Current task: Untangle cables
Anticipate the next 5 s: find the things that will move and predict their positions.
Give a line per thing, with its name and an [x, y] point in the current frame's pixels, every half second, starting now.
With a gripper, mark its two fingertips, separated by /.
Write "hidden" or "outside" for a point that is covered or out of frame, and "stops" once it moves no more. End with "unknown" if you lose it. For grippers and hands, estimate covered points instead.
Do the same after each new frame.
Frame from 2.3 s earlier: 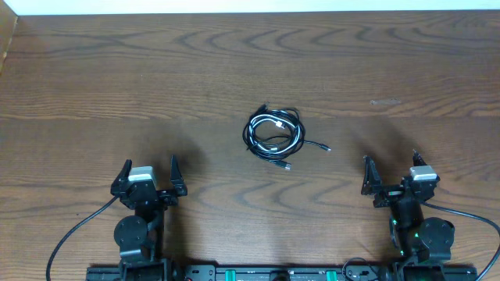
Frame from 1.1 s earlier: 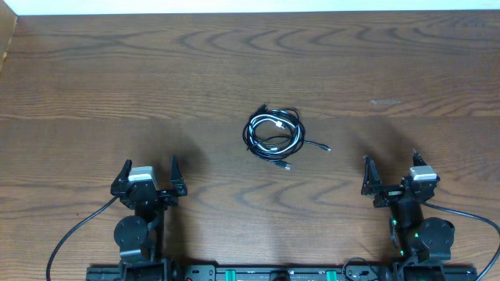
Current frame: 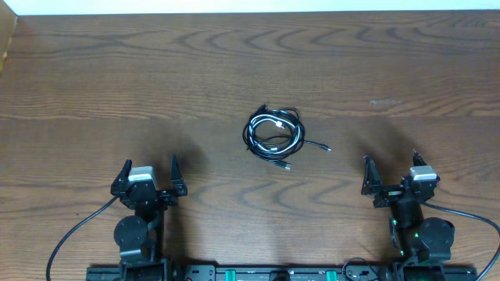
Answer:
robot's left gripper: [133, 161]/[174, 158] [133, 161]/[174, 158] [133, 161]/[174, 158] [133, 161]/[174, 158] [133, 161]/[174, 158] [133, 161]/[174, 158] [133, 160]/[174, 158] [140, 160]/[180, 159] [146, 142]/[188, 147] [151, 133]/[191, 137] [150, 123]/[190, 124]
robot's right gripper: [368, 158]/[411, 155] [368, 158]/[411, 154] [368, 158]/[411, 154] [368, 158]/[411, 155] [368, 158]/[411, 154] [370, 157]/[413, 155] [373, 156]/[417, 155] [365, 159]/[408, 153] [367, 159]/[411, 151] [362, 144]/[404, 136] [357, 124]/[397, 117]

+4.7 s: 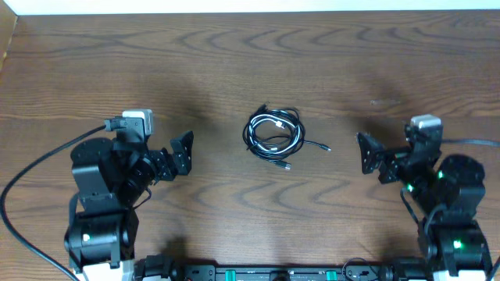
white cable: [274, 131] [274, 131] [274, 131] [274, 131] [274, 131] [275, 131] [275, 130] [273, 126] [256, 119] [258, 124] [264, 113]
thick black cable: [273, 135] [273, 135] [273, 135] [273, 135] [273, 135] [273, 135] [274, 134] [270, 130] [254, 121] [257, 116] [257, 95]
thin black cable: [280, 134] [280, 134] [280, 134] [280, 134] [280, 134] [280, 134] [280, 134] [277, 131] [259, 122] [261, 125] [265, 112]
robot's left gripper: [151, 130]/[191, 134] [154, 115]/[193, 116] [200, 106]/[236, 113] [214, 115]/[248, 117] [228, 123]/[255, 123] [237, 129]/[255, 129] [246, 134]/[254, 134] [251, 123]/[252, 123] [250, 94]/[251, 95] [254, 91]/[255, 91] [245, 36]/[247, 36]
robot's right gripper: [360, 134]/[401, 126] [357, 117]/[398, 111] [360, 96]/[399, 91] [357, 97]/[390, 93] [358, 99]/[389, 95] [358, 100]/[388, 97] [358, 100]/[388, 97] [357, 100]/[387, 96] [325, 91]/[351, 80] [298, 91]/[317, 87] [296, 91]/[316, 89]

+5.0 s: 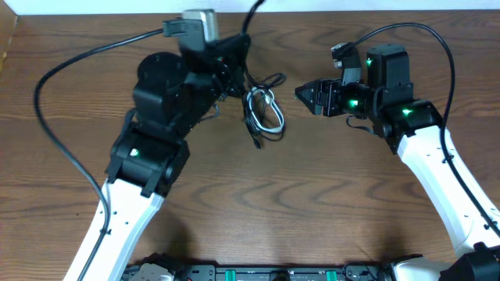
white cable: [264, 110] [250, 117] [244, 119] [260, 116] [292, 119] [302, 128] [305, 132] [306, 137] stops
thick black cable: [256, 92] [243, 100] [238, 102] [247, 106] [265, 121] [268, 134] [265, 137] [262, 140] stops
thin black cable: [265, 109] [251, 117] [247, 119] [267, 116] [304, 119] [315, 126] [318, 130] [321, 133] stops
robot's left gripper: [243, 35]/[245, 36] [231, 36]/[233, 36] [226, 35]/[227, 35] [199, 51]/[200, 50] [171, 79]/[172, 78] [182, 113]/[184, 113] [195, 117]/[213, 117] [236, 102]/[251, 107] [307, 127]/[319, 138] [325, 145]/[335, 157] [323, 142]/[331, 152]
robot's right gripper: [296, 91]/[315, 89] [270, 95]/[287, 90] [235, 105]/[250, 99] [275, 97]/[275, 97] [352, 100]/[352, 100] [355, 104]/[355, 104] [352, 109]/[353, 109] [364, 114]/[381, 123] [375, 114]/[397, 125] stops

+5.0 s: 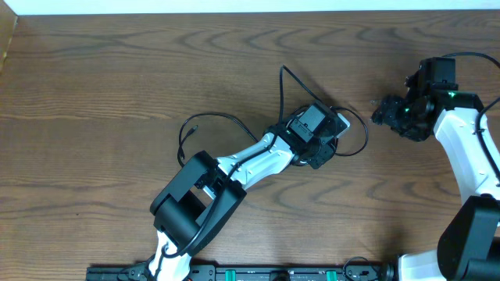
white cable: [306, 137] [306, 137] [306, 137] [309, 132] [302, 116] [289, 107] [289, 110] [295, 115] [323, 130] [341, 136] [334, 133]
thick black cable: [262, 140] [262, 140] [262, 140] [265, 136] [267, 119] [261, 109] [255, 111] [251, 114] [255, 123] [263, 124] [267, 123]
thin black cable: [322, 133] [322, 133] [322, 133] [317, 131] [302, 120] [285, 108] [273, 106] [264, 104] [265, 107] [283, 97] [290, 96]
robot's left gripper: [322, 142]/[331, 152] [324, 144]/[331, 152] [327, 147]/[332, 153] [326, 143]/[327, 144] [304, 96]/[305, 97] [294, 79]/[295, 80] [296, 81]/[297, 81] [254, 59]/[255, 59] [227, 50]/[230, 50] [224, 57]/[228, 56] [243, 80]/[249, 81]
robot's right gripper: [374, 116]/[397, 127] [374, 116]/[397, 127] [374, 116]/[397, 127] [373, 115]/[396, 126] [342, 97]/[356, 103] [303, 87]/[315, 89] [293, 91]/[299, 93] [333, 119]/[333, 119] [380, 132]/[380, 132] [382, 128]/[382, 128] [375, 127]/[396, 136]

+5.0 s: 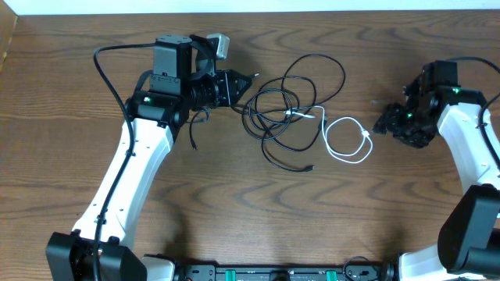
white cable: [334, 133] [334, 133] [334, 133] [333, 130] [320, 76] [350, 64] [422, 52] [459, 50] [450, 42] [440, 35] [439, 29]
robot's left gripper: [243, 80]/[249, 81] [231, 85]/[239, 85] [229, 85]/[240, 85] [224, 86]/[235, 86] [224, 86]/[234, 86] [224, 86]/[234, 86] [224, 86]/[234, 86] [222, 85]/[233, 85] [222, 85]/[233, 84] [222, 85]/[233, 84] [234, 90]/[245, 91]
robot's right gripper: [375, 127]/[396, 136] [336, 97]/[358, 102] [316, 109]/[329, 114] [317, 102]/[317, 102] [321, 27]/[321, 27] outside outside outside outside/[495, 5] [435, 8]/[470, 21] [415, 9]/[449, 24]

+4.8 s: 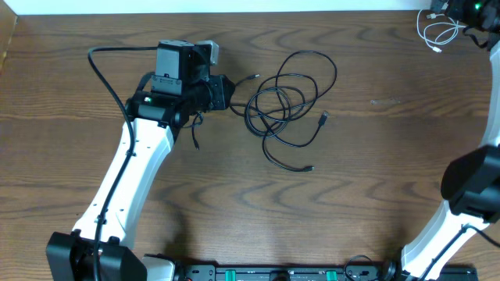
thick black cable: [270, 121] [270, 121] [270, 121] [270, 121] [270, 121] [268, 114] [253, 99] [207, 103] [185, 97] [175, 99] [175, 101]
thin black cable: [287, 93] [287, 93] [287, 93] [287, 93] [287, 93] [291, 93] [287, 100] [243, 134] [229, 125] [213, 126] [205, 127]
robot's left gripper: [223, 86]/[234, 87] [254, 96]/[268, 99] [291, 114]/[309, 116] [284, 116]/[302, 117] [285, 116]/[299, 117] [288, 97]/[289, 97] [257, 44]/[258, 44] [210, 12]/[211, 12] [161, 0]/outside [147, 2]/[148, 1] [155, 7]/[156, 6]
robot's right gripper: outside/[472, 5] [398, 25]/[431, 38] [392, 33]/[425, 45] [391, 35]/[424, 47] [390, 38]/[423, 49] [383, 38]/[416, 49] [337, 41]/[368, 45] [279, 61]/[305, 55] [233, 87]/[252, 71] [203, 111]/[212, 88] [182, 114]/[186, 100]

